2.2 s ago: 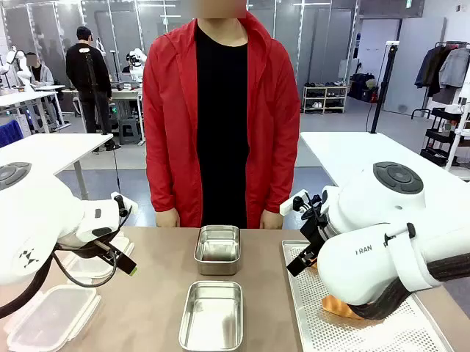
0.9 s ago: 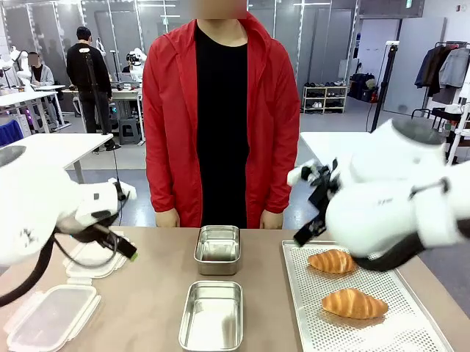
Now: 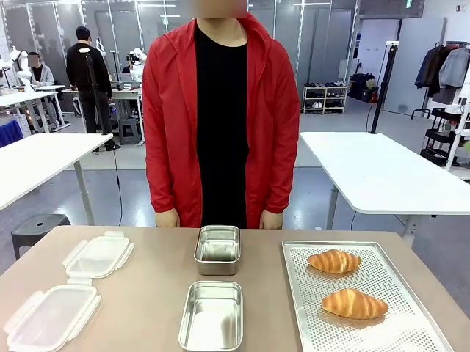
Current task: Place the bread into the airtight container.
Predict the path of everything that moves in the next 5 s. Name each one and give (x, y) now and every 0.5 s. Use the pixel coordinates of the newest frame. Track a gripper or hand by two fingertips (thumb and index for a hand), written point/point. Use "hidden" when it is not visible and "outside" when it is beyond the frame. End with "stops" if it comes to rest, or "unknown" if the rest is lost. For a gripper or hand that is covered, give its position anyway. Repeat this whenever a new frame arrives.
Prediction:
robot's right gripper: outside/(463, 151) outside outside (456, 126)/(469, 164) (391, 186)/(408, 220) (373, 239)/(386, 271) (369, 265)/(379, 294) (355, 276)/(364, 305) (348, 290)/(357, 319) (348, 301)/(353, 319) (348, 303)/(352, 315)

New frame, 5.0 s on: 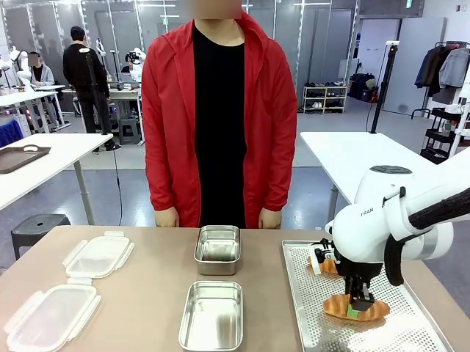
large croissant: (356, 308) (347, 284) (309, 271) (258, 283) (248, 287) (234, 293) (225, 304) (222, 307) (219, 310) (211, 319) (208, 323)
robot's right gripper: (348, 303)/(352, 315) (344, 283)/(347, 294) (306, 261)/(308, 274) (250, 279)/(249, 293) (241, 283)/(239, 296) (231, 280)/(227, 294) (223, 304)/(210, 314) (230, 300)/(214, 303) (223, 303)/(205, 305) (223, 300)/(194, 305) (230, 301)/(192, 306)

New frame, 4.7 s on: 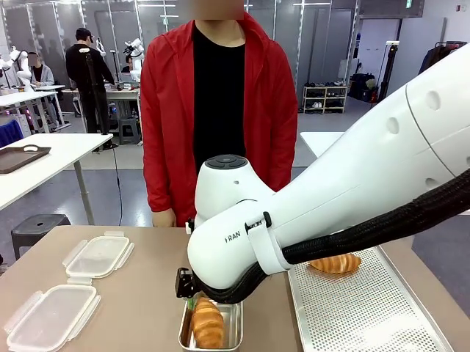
clear plastic lid: (53, 318) (53, 318) (53, 318) (53, 318) (53, 318) (53, 318) (53, 318) (53, 318) (133, 303) (213, 293) (211, 314)
hand on the left: (175, 229)/(168, 235) (175, 229)/(168, 235) (175, 229)/(168, 235) (175, 229)/(168, 235) (177, 228)/(171, 234) (183, 225)/(178, 232) (153, 223)/(149, 229) (111, 289)/(94, 293) (138, 293)/(124, 298) (177, 285)/(167, 293) (186, 304)/(171, 316)
hand on the right: (258, 228)/(264, 235) (258, 228)/(264, 235) (258, 228)/(264, 235) (259, 228)/(265, 235) (260, 228)/(266, 235) (266, 227)/(271, 235) (268, 219)/(264, 230) (265, 260)/(256, 273) (257, 279)/(257, 291) (248, 291)/(259, 304) (242, 308)/(257, 329)
robot's right gripper: (227, 300)/(192, 305) (230, 300)/(192, 306) (229, 300)/(191, 306) (229, 299)/(191, 305) (248, 243)/(209, 253) (315, 211)/(284, 223) (354, 197)/(328, 209) (342, 213)/(318, 219) outside outside outside

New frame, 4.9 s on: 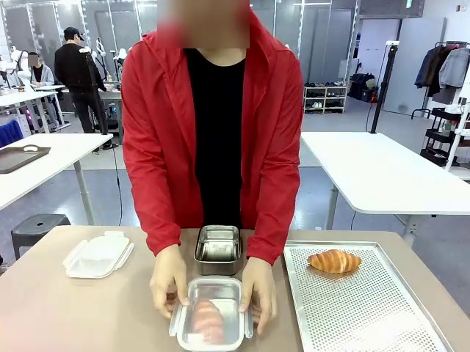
hand on the left: (185, 304)/(170, 316) (188, 307)/(178, 317) (197, 326)/(192, 336) (198, 329)/(196, 338) (173, 272)/(170, 281) (188, 249)/(184, 256) (203, 225)/(198, 231) (192, 219)/(187, 223) (178, 220)/(174, 225) (179, 222)/(175, 227) (181, 221)/(178, 226)
hand on the right: (242, 309)/(259, 330) (239, 305)/(246, 323) (229, 292)/(227, 310) (234, 271)/(225, 287) (283, 224)/(280, 230) (278, 225)/(279, 230) (274, 226)/(278, 230) (281, 221)/(284, 229) (242, 224)/(245, 229) (261, 224)/(265, 230) (262, 225)/(266, 230)
robot's right gripper: outside outside outside outside outside outside outside outside outside outside (428, 176)/(411, 193)

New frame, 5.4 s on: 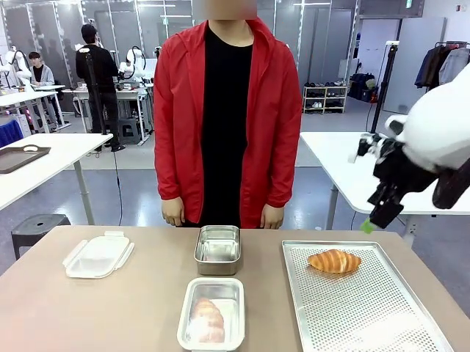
small croissant: (334, 261) (334, 261) (334, 261) (334, 261) (334, 261) (334, 261) (334, 261) (334, 261) (334, 261) (327, 248) (319, 234)
robot's right gripper: (374, 202)/(366, 225) (364, 219)/(360, 244) (365, 215)/(361, 240) (353, 227)/(352, 251) (341, 239)/(343, 263) (337, 241)/(341, 264) (337, 240)/(341, 262) (338, 251)/(340, 269) (337, 261)/(338, 270) (337, 260)/(338, 266) (336, 238)/(336, 243)

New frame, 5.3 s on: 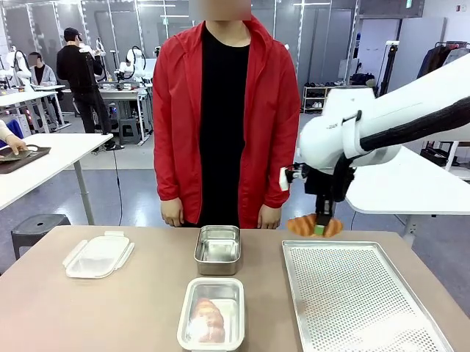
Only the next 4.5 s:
small croissant: (315, 226) (276, 234) (257, 239) (257, 238) (236, 246) (228, 237) (223, 238) stops
robot's right gripper: (319, 227)/(319, 233) (278, 235)/(277, 241) (260, 240)/(259, 246) (261, 239)/(259, 245) (241, 245)/(239, 252) (231, 239)/(227, 244) (219, 239)/(211, 241) (226, 241)/(218, 242) (231, 241)/(209, 244) (232, 240)/(208, 243)

